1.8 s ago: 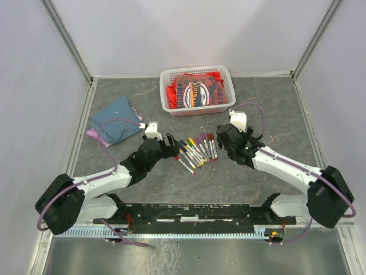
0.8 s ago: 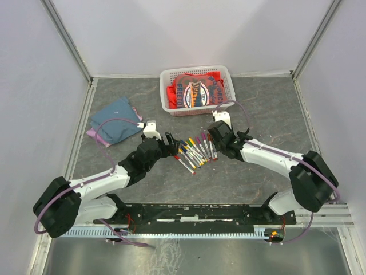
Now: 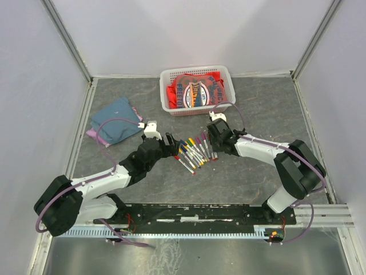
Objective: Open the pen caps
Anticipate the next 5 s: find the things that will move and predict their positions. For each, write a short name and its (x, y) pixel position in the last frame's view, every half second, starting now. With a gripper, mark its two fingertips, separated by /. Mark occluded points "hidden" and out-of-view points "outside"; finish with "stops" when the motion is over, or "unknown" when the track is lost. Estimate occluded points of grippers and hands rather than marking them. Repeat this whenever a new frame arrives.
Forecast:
white marker with brown end: (214, 147) (214, 147) (215, 146) (215, 146) (214, 144) (210, 145) (206, 147) (205, 147) (203, 147) (202, 146) (200, 146)
brown pen cap: hidden hidden hidden hidden (209, 133) (205, 135) (199, 136) (198, 136) (197, 136) stops
robot's left gripper: (164, 143)/(179, 142) (164, 143)/(179, 142) (164, 143)/(179, 142) (166, 143)/(181, 142) (183, 140)/(196, 139) (194, 142)/(202, 138) (198, 138)/(202, 135) (199, 135)/(200, 134) stops
robot's right gripper: (213, 147)/(219, 146) (214, 147)/(220, 146) (214, 149)/(218, 148) (215, 149)/(215, 149) (214, 147)/(214, 147) (207, 149)/(207, 149) (201, 153)/(201, 153) (200, 153)/(200, 153) (200, 153)/(201, 153) (198, 152)/(199, 151) (197, 152)/(197, 152)

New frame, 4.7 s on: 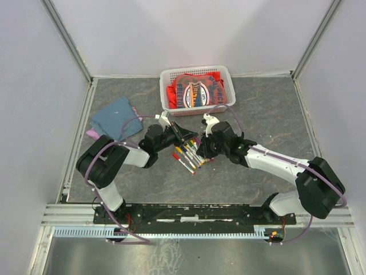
white marker with brown end: (201, 146) (199, 146) (198, 146) (198, 147) (205, 153) (218, 146) (225, 144) stops
brown pen cap: (195, 135) (193, 135) (192, 134) (186, 130) (173, 122) (171, 134) (172, 137) stops
robot's left gripper: (198, 135)/(198, 135) (196, 135)/(197, 134) (193, 132)/(193, 132) (190, 128)/(190, 128) (175, 115)/(176, 115) (171, 131)/(172, 130) (171, 135)/(174, 133) (168, 135)/(174, 131) (166, 137)/(172, 133) stops
robot's right gripper: (197, 152)/(198, 152) (196, 152)/(196, 152) (196, 149)/(196, 149) (195, 145)/(196, 145) (202, 156)/(203, 156) (221, 145)/(222, 145) (224, 145)/(226, 145) (222, 144)/(228, 144) (213, 143)/(220, 142) (210, 146)/(216, 145) (212, 147)/(213, 147)

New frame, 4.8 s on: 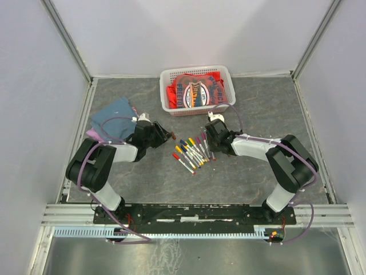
white marker with brown end: (212, 147) (212, 147) (207, 142) (202, 142) (200, 147) (199, 148) (199, 148) (200, 148) (200, 148) (200, 146) (201, 150)
brown pen cap: hidden hidden hidden (198, 132) (194, 136) (193, 137) (193, 137) (195, 136) (195, 135) (195, 134) (186, 126)
robot's left gripper: (165, 139)/(171, 135) (166, 136)/(172, 131) (179, 135)/(184, 132) (190, 135)/(195, 131) (192, 135)/(196, 132) (194, 135)/(197, 133) (196, 136)/(197, 135) (197, 135)/(197, 135) (199, 134)/(199, 134) (198, 130)/(198, 130) (197, 128)/(197, 128)
robot's right gripper: (210, 147)/(215, 146) (212, 147)/(212, 147) (210, 142)/(210, 142) (201, 145)/(201, 145) (197, 147)/(197, 147) (196, 149)/(196, 149) (195, 149)/(195, 149) (195, 148)/(196, 148) (195, 147)/(195, 147) stops

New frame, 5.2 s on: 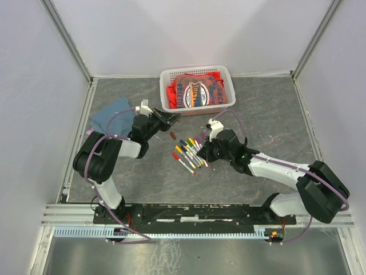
white marker with brown end: (202, 155) (210, 145) (218, 146) (220, 149) stops
brown pen cap: (178, 119) (174, 129) (170, 138) stops
white marker with magenta end: (207, 146) (207, 146) (207, 146) (207, 146) (207, 146) (207, 146) (207, 146) (207, 146) (207, 146) (207, 138) (202, 142)
magenta pen cap: (204, 136) (204, 136) (204, 136) (204, 136) (204, 136) (204, 136) (204, 136) hidden hidden (202, 124) (196, 131)
robot's left gripper: (181, 115)/(181, 115) (176, 127)/(176, 127) (171, 136)/(171, 136) (170, 139)/(172, 138) (169, 139)/(173, 136) (168, 140)/(173, 135) (166, 139)/(174, 132) (165, 138)/(174, 130) (162, 142)/(171, 134) (175, 137)/(184, 131) (188, 134)/(197, 129)
robot's right gripper: (198, 153)/(198, 153) (209, 145)/(209, 145) (218, 144)/(218, 144) (219, 146)/(221, 145) (218, 146)/(223, 145) (211, 142)/(216, 141) (206, 146)/(210, 144) (205, 147)/(210, 146) (207, 147)/(207, 147) (208, 138)/(208, 138) (201, 143)/(201, 143)

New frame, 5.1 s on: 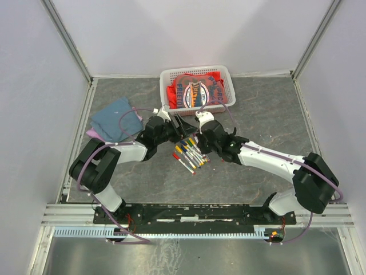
white marker with magenta end: (200, 144) (199, 145) (199, 146) (199, 146) (199, 145) (200, 143) (201, 141) (204, 146) (212, 149) (216, 149) (217, 150)
magenta pen cap: (194, 134) (193, 134) (192, 135) (192, 134) (193, 133) (194, 131) (195, 129) (189, 123) (179, 129) (172, 141) (171, 144)
robot's left gripper: (190, 135)/(197, 130) (193, 133)/(196, 130) (194, 131)/(196, 130) (196, 132)/(197, 131) (198, 131)/(199, 130) (198, 131)/(198, 131) (198, 126)/(199, 125) (191, 116)/(192, 115) (181, 123)/(181, 123) (172, 139)/(173, 139) (170, 142)/(171, 141)
robot's right gripper: (199, 145)/(199, 145) (197, 146)/(197, 146) (197, 146)/(197, 146) (197, 146)/(197, 146) (194, 145)/(197, 144) (196, 144)/(196, 144) (199, 140)/(199, 140) (202, 145)/(202, 145) (212, 147)/(212, 147) (215, 147)/(215, 147) (216, 147)/(216, 147)

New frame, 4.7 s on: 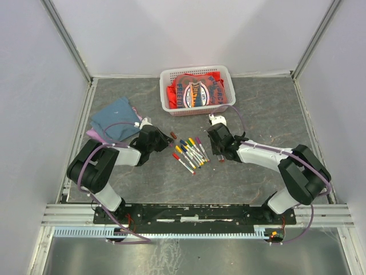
robot's left gripper: (171, 141)/(172, 140) (169, 142)/(172, 140) (168, 142)/(172, 139) (164, 144)/(169, 140) (163, 143)/(170, 137) (164, 142)/(170, 136) (164, 141)/(170, 135) (168, 138)/(176, 133) (184, 138)/(190, 133) (190, 138)/(197, 133) (193, 137)/(198, 133)
robot's right gripper: (216, 147)/(216, 147) (215, 148)/(216, 148) (215, 149)/(217, 149) (214, 149)/(218, 148) (206, 146)/(210, 145) (203, 149)/(206, 147) (203, 151)/(206, 149) (205, 150)/(205, 150) (206, 146)/(206, 146) (202, 148)/(202, 148) (199, 150)/(199, 150)

